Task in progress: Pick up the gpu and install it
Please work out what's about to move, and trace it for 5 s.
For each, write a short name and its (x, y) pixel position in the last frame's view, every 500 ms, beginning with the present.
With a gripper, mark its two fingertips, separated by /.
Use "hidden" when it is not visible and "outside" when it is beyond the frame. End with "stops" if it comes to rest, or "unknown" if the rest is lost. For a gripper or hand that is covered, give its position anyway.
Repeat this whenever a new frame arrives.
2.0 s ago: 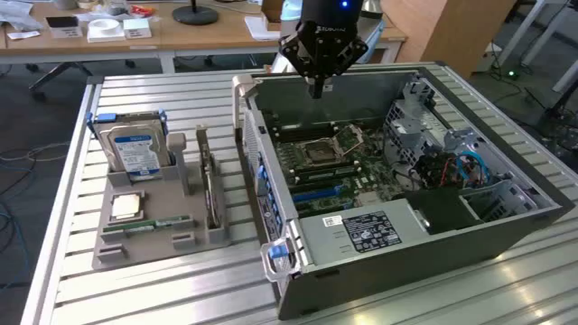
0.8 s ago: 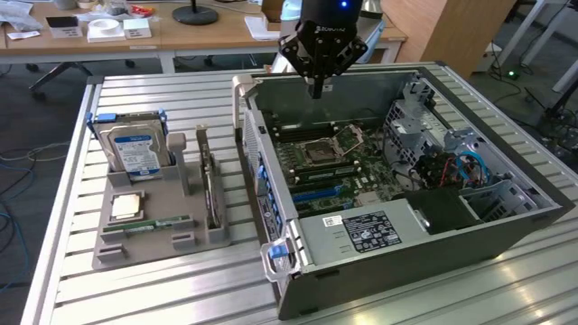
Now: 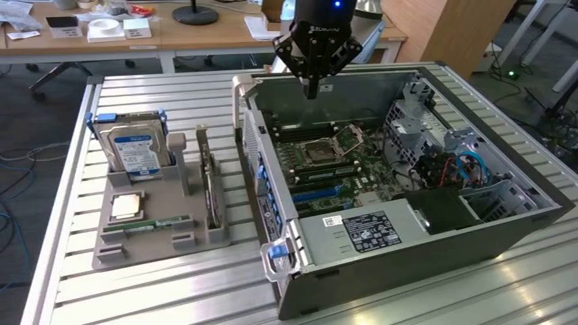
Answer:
black robot gripper: (309, 98)/(314, 98) (304, 99)/(309, 99) (299, 99)/(305, 99) (294, 99)/(300, 99) (290, 100)/(296, 100) (286, 100)/(292, 100) (282, 100)/(288, 100) (279, 100)/(284, 100) (276, 101)/(281, 101) (273, 101)/(279, 101) (270, 101)/(276, 101)

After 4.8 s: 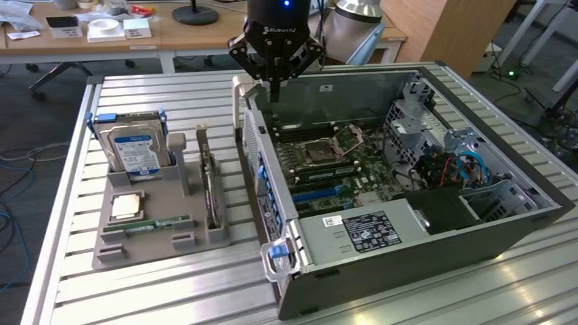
black robot gripper: (272, 101)/(277, 101) (268, 101)/(273, 101) (265, 101)/(270, 101) (262, 102)/(267, 102) (259, 102)/(264, 102) (255, 102)/(261, 102) (253, 103)/(258, 103) (250, 104)/(256, 104) (248, 104)/(253, 104) (245, 104)/(250, 104) (242, 104)/(247, 104)

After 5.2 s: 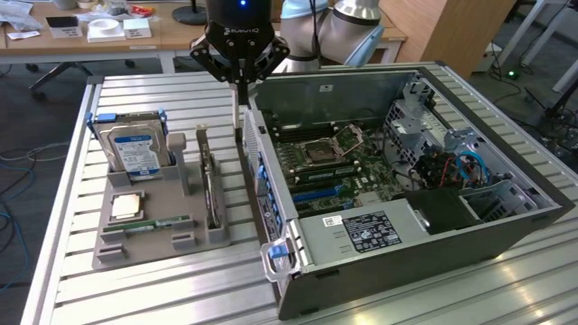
black robot gripper: (240, 105)/(246, 105) (233, 105)/(239, 105) (225, 105)/(231, 105) (217, 107)/(222, 106) (210, 107)/(216, 106) (204, 107)/(210, 107) (199, 108)/(204, 108) (196, 108)/(201, 108) stops

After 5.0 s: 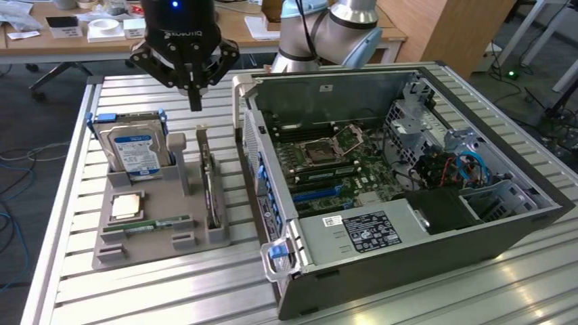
black robot gripper: (193, 110)/(199, 110) (193, 115)/(199, 115) (194, 118)/(200, 118) (194, 122)/(200, 122) (192, 122)/(198, 122) (189, 123)/(196, 123) (189, 124)/(194, 123) (189, 124)/(194, 123) (188, 124)/(195, 123) (185, 125)/(198, 123) (182, 125)/(202, 124)

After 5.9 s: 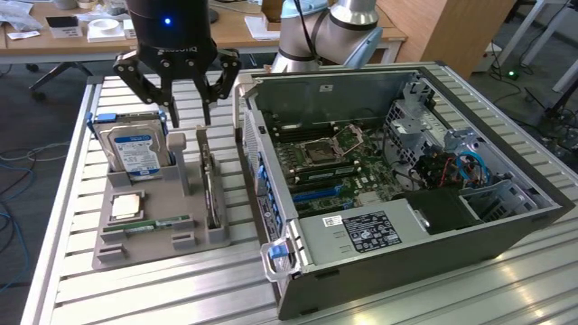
black robot gripper: (176, 126)/(208, 125) (177, 129)/(208, 127) (177, 131)/(209, 129) (178, 135)/(209, 132) (178, 139)/(209, 136) (179, 142)/(210, 139) (180, 144)/(210, 141) (180, 146)/(210, 143) (180, 148)/(210, 145) (181, 150)/(211, 147) (182, 153)/(211, 151)

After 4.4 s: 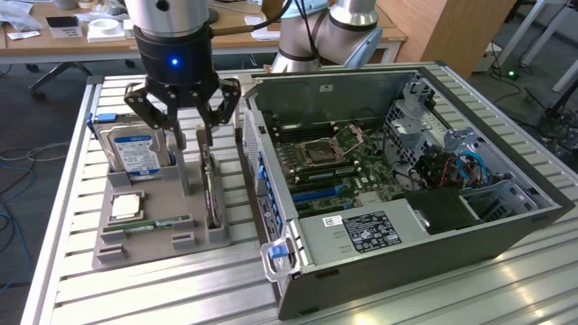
black robot gripper: (181, 149)/(210, 146) (181, 153)/(211, 150) (182, 156)/(211, 154) (183, 159)/(212, 156) (183, 161)/(212, 159) (184, 164)/(212, 162) (184, 167)/(212, 165) (185, 169)/(213, 166) (185, 170)/(213, 167) (187, 170)/(215, 168) (190, 172)/(217, 169)

